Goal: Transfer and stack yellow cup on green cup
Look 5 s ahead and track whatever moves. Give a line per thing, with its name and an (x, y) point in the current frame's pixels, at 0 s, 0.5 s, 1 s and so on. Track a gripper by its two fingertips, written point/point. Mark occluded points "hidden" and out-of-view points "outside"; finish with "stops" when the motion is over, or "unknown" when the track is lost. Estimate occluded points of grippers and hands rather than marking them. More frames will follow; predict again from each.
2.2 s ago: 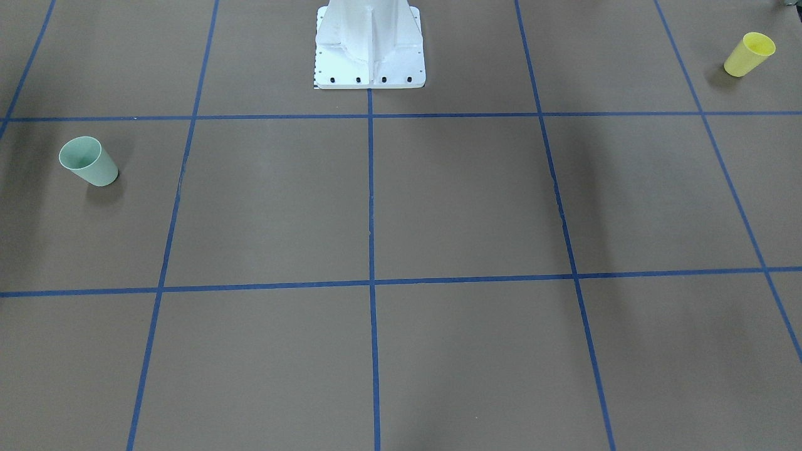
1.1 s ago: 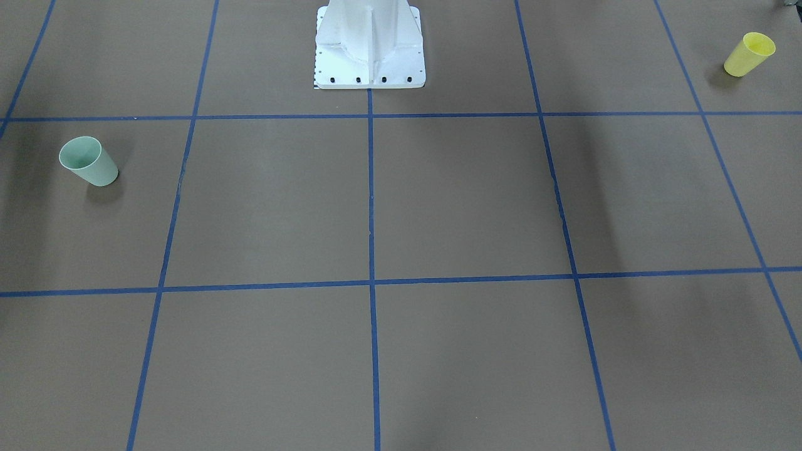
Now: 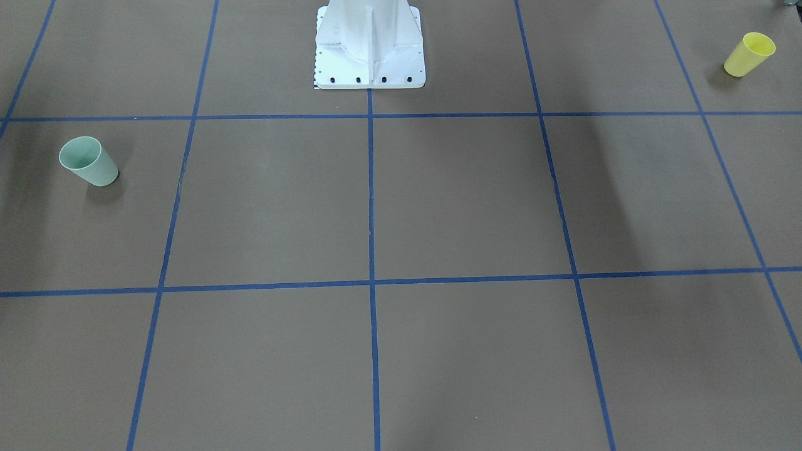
robot's left gripper: outside outside outside outside outside outside (797, 91)/outside (761, 63)/(775, 98) (734, 66)/(757, 93) (719, 59)/(744, 84) (732, 53)/(758, 77)
robot's right gripper: outside outside outside outside outside outside outside outside outside stops

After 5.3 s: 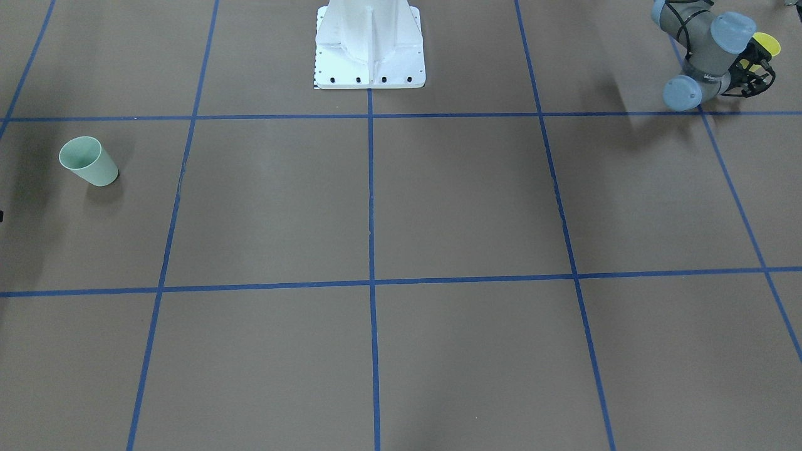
yellow cup: (754, 54) (755, 54) (756, 54) (757, 54) (771, 47) hidden hidden hidden (772, 249) (696, 265) (565, 292)
robot's left gripper: (738, 52)/(763, 76) (739, 46)/(764, 70) (740, 43)/(766, 66) (744, 44)/(767, 65) (760, 38)/(779, 56) outside outside outside outside/(801, 230) (713, 297)/(689, 315) (578, 313)/(544, 318)
robot's right gripper: (3, 219)/outside (8, 219)/outside (10, 218)/outside (11, 218)/outside (12, 218)/outside (15, 219)/outside (19, 224)/outside (26, 231)/outside (36, 244)/outside (57, 268)/(9, 282) (107, 280)/(57, 296)

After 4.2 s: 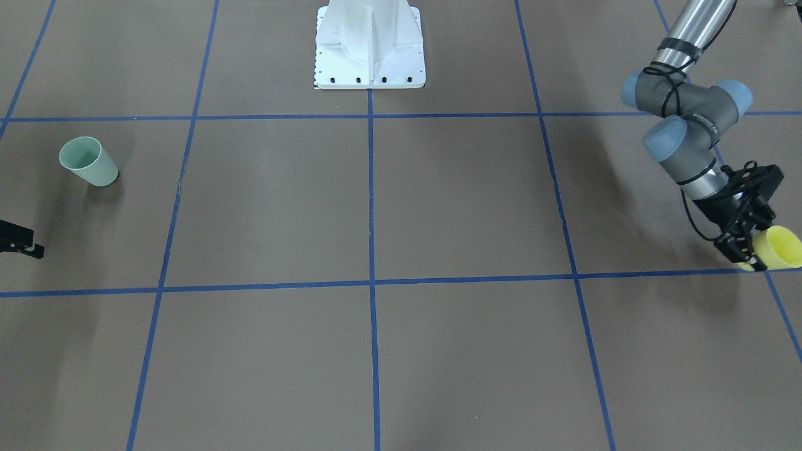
yellow cup: (772, 249) (641, 276) (515, 297) (430, 259) (360, 225) (347, 208) (339, 194) (331, 181) (326, 173) (323, 168) (321, 163)
robot's left gripper: (776, 246)/(762, 268) (663, 318)/(632, 331) (518, 303)/(484, 302) (418, 274)/(387, 258) (367, 242)/(344, 217) (355, 227)/(335, 201) (345, 209)/(327, 183) (338, 199)/(321, 173) (331, 190)/(315, 164) stops
robot's right gripper: (42, 255)/outside (76, 274)/(27, 289) (125, 282)/(75, 297) (170, 275)/(120, 290) (225, 248)/(177, 264) (272, 213)/(227, 231) (299, 191)/(257, 212) (311, 181)/(270, 204) (315, 176)/(275, 199) (316, 174)/(280, 194) (321, 168)/(288, 186)

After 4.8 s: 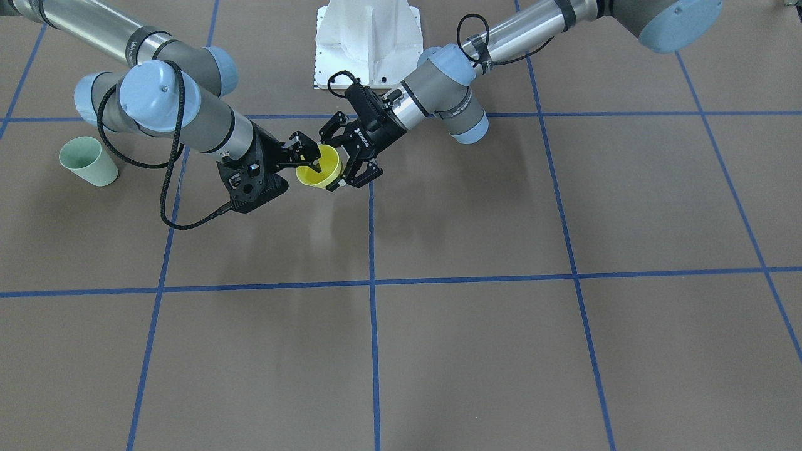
yellow cup: (321, 165) (321, 161) (322, 156) (275, 161) (191, 173) (107, 185) (52, 146) (46, 135) (54, 137) (61, 139) (63, 139)
robot's left gripper: (327, 186)/(312, 161) (327, 186)/(312, 160) (325, 181)/(308, 151) (325, 172)/(305, 135) (328, 173)/(308, 136) (360, 210)/(328, 180) (421, 277)/(378, 256) (447, 300)/(402, 282) stops
robot's right gripper: (319, 170)/(284, 190) (320, 169)/(296, 182) (312, 173)/(308, 175) (295, 170)/(293, 171) (231, 180)/(230, 181) (95, 194)/(93, 194) (25, 144)/(23, 144) (26, 130)/(24, 130) (37, 135)/(35, 135) (44, 140)/(42, 140) (45, 141)/(43, 141)

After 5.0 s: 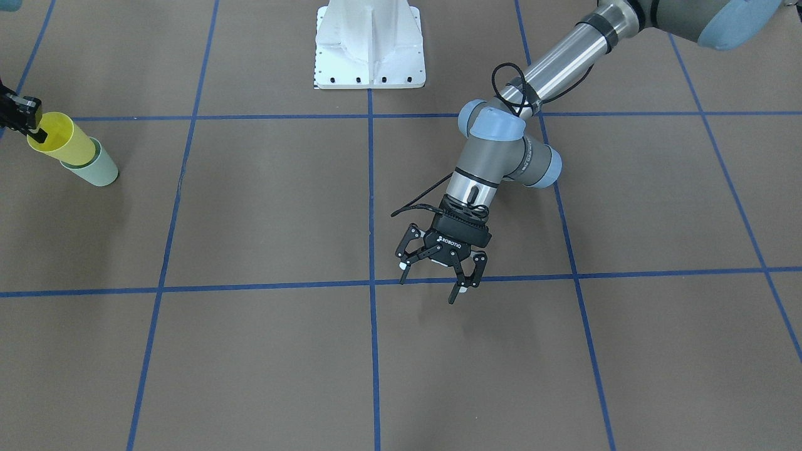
yellow cup: (63, 139) (71, 145) (80, 151) stops
robot's left gripper: (448, 300)/(403, 282) (448, 300)/(403, 282) (464, 306)/(419, 289) (572, 351)/(519, 347) (713, 367)/(647, 362) outside/(785, 302) outside outside outside outside outside
robot's right gripper: (45, 141)/(43, 141) (48, 143)/(43, 142) (62, 146)/(21, 146) (47, 185)/outside (18, 244)/outside outside outside outside outside outside outside

